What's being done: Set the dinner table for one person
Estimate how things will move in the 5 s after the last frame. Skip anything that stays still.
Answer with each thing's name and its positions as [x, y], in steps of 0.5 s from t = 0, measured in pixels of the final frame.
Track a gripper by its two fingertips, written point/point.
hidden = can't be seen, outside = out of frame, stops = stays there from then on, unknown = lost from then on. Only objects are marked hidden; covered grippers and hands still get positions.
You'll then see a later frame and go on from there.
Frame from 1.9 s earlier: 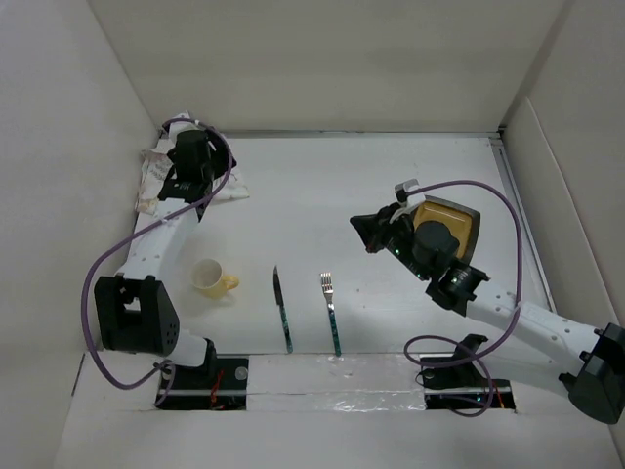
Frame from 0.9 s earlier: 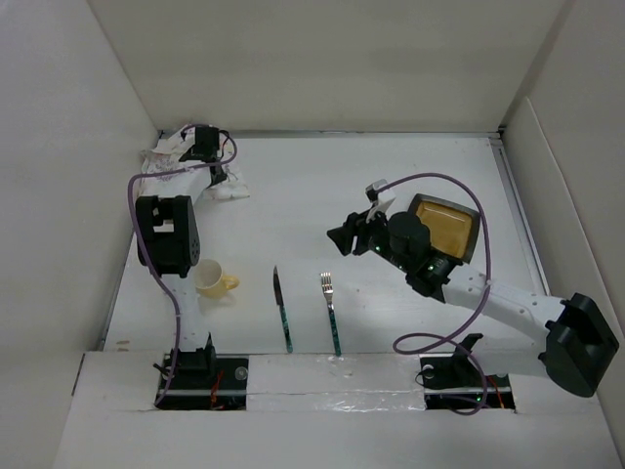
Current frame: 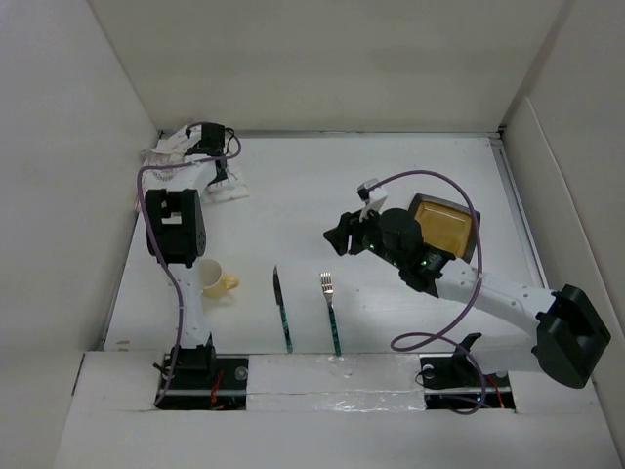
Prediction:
animal-print cloth placemat: [190, 173] [226, 182] [261, 192] [290, 202] [290, 196] [290, 190] [290, 185] stops
robot's left gripper: [201, 183]/[212, 180] [232, 161]/[235, 160] [274, 130]/[277, 129] [313, 170]/[345, 167] [266, 202]/[271, 200] [260, 231]/[280, 222] [272, 233]/[293, 231] [262, 251]/[281, 240] [267, 245]/[278, 230] [265, 237]/[270, 227] [257, 211]/[258, 209]
robot's right gripper: [324, 232]/[338, 225] [332, 227]/[335, 226] [329, 217]/[356, 208] [352, 206]/[352, 206] [344, 213]/[347, 212] [341, 207]/[351, 205] [339, 209]/[349, 207] [344, 206]/[353, 204] [338, 211]/[347, 208] [336, 215]/[345, 213] [340, 214]/[351, 211]

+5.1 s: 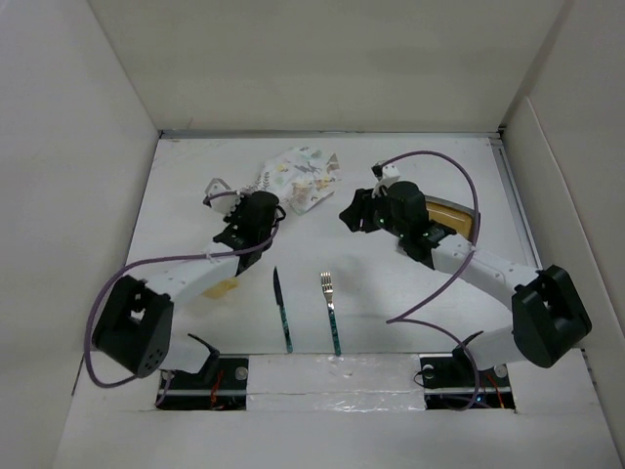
animal-print cloth placemat: [289, 184] [283, 197] [279, 205] [277, 212] [278, 211] [282, 208] [295, 204] [307, 200] [307, 207] [307, 216] [309, 219]
robot's left gripper: [254, 200]/[256, 198] [251, 153]/[253, 151] [259, 141]/[261, 139] [247, 145]/[249, 143] [245, 144]/[247, 142] [238, 145]/[240, 144] [215, 75]/[217, 73] [223, 185]/[225, 183] [216, 221]/[217, 219] [212, 240]/[214, 237] [211, 242]/[213, 240]
robot's right gripper: [340, 215]/[352, 212] [336, 222]/[351, 220] [323, 196]/[347, 197] [325, 215]/[340, 216] [322, 225]/[329, 225] [348, 201]/[348, 201] [411, 52]/[411, 52] [405, 199]/[405, 199] [397, 244]/[397, 244] [394, 259]/[394, 259] [403, 265]/[403, 265]

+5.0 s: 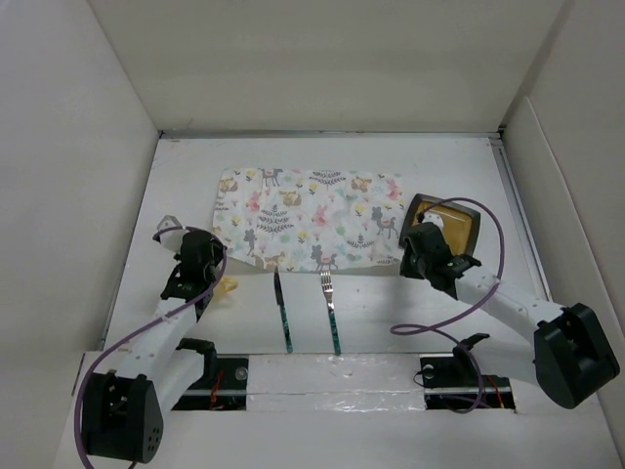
animal-print cloth placemat: [309, 219] [311, 222] [311, 222] [311, 222] [311, 222] [311, 222] [311, 222] [311, 222] [311, 222] [316, 222] [322, 223]
square black and amber plate: [440, 230] [440, 230] [440, 230] [440, 230] [438, 225] [397, 197] [329, 205] [305, 212] [304, 214] [311, 214] [320, 213]
robot's left gripper: [211, 242]/[213, 240] [206, 234]/[215, 223] [226, 201]/[239, 199] [236, 227]/[251, 229] [230, 224]/[246, 226] [221, 224]/[241, 224] stops
robot's right gripper: [403, 265]/[403, 265] [412, 239]/[429, 244] [482, 234]/[498, 251] [465, 236]/[474, 248] [461, 235]/[461, 235] [442, 190]/[442, 190] [342, 198]/[342, 198] [333, 210]/[333, 210] [333, 204]/[334, 210] [346, 196]/[351, 203] [364, 200]/[368, 203]

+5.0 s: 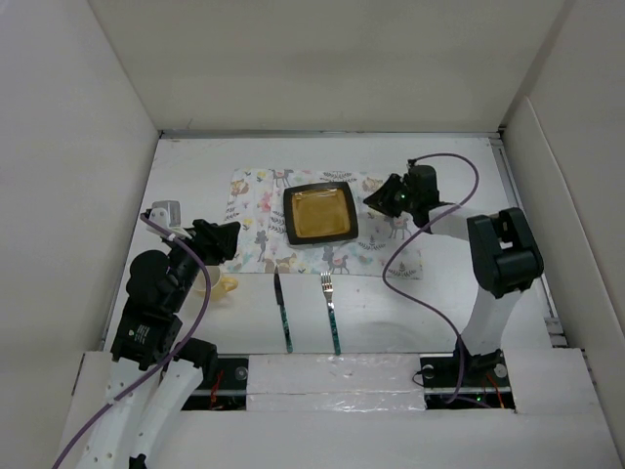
robot's left gripper: [217, 223]/[237, 222] [217, 223]/[237, 222] [208, 226]/[229, 226] [209, 229]/[230, 229] [204, 229]/[225, 229] [204, 230]/[225, 230] [208, 228]/[229, 228] [210, 227]/[231, 226] stops
robot's right gripper: [364, 200]/[368, 203] [412, 192]/[420, 198] [416, 193]/[424, 199] [415, 197]/[422, 202] [411, 202]/[416, 205] [411, 205]/[411, 205] [413, 194]/[418, 197] [389, 197]/[389, 197] [354, 215]/[359, 216] [357, 215]/[361, 216] [354, 219]/[356, 219]

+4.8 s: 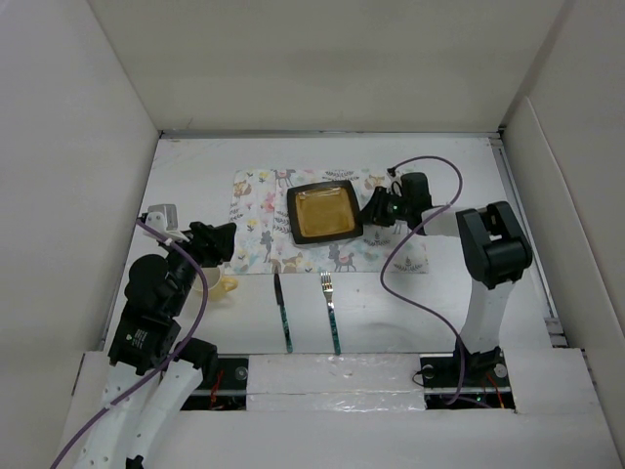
robot's left gripper: [212, 225]/[233, 223] [213, 225]/[234, 222] [213, 224]/[234, 222] [213, 223]/[234, 221] [212, 223]/[233, 222] [212, 223]/[233, 222] [212, 223]/[233, 222] [207, 224]/[215, 223] [169, 232]/[186, 228] [163, 232]/[182, 225] [163, 232]/[183, 225]
robot's right gripper: [355, 218]/[360, 220] [352, 220]/[355, 221] [352, 215]/[352, 215] [345, 226]/[345, 226] [345, 227]/[345, 227] [349, 229]/[351, 232] [352, 230]/[359, 235] [365, 216]/[365, 216] [271, 247]/[278, 240] [228, 293]/[236, 273] [225, 288]/[229, 280]

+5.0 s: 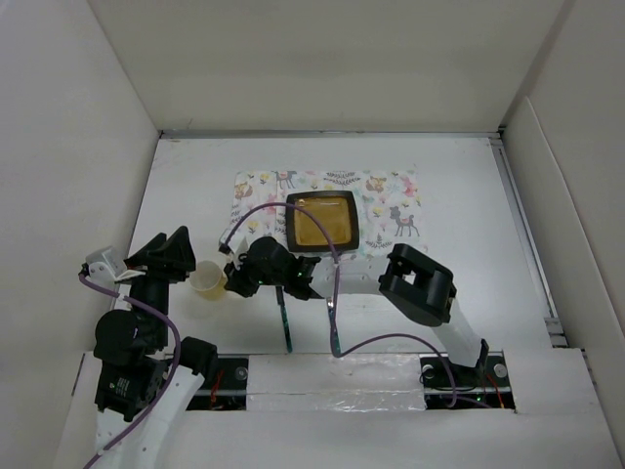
yellow mug: [211, 279] [276, 212] [355, 178] [395, 172] stops
green-handled fork: [331, 314] [331, 314] [331, 314] [331, 314] [331, 314] [331, 314] [331, 314] [332, 313] [322, 306] [280, 246] [261, 211]
robot's left gripper: [163, 232]/[183, 225] [161, 232]/[181, 225] [162, 232]/[183, 225] [162, 232]/[184, 225] [163, 232]/[185, 225] [163, 232]/[185, 225] [173, 229]/[176, 228] [168, 232]/[181, 227] [169, 232]/[184, 227] [171, 231]/[190, 223] [182, 232]/[201, 222]
robot's right gripper: [225, 286]/[227, 282] [253, 259]/[255, 257] [383, 170]/[386, 171] [403, 166]/[406, 167] [400, 170]/[410, 173] [402, 165]/[418, 170] [359, 225]/[359, 225] [332, 311]/[348, 305] [334, 316]/[334, 316] [256, 225]/[256, 225] [265, 216]/[265, 216]

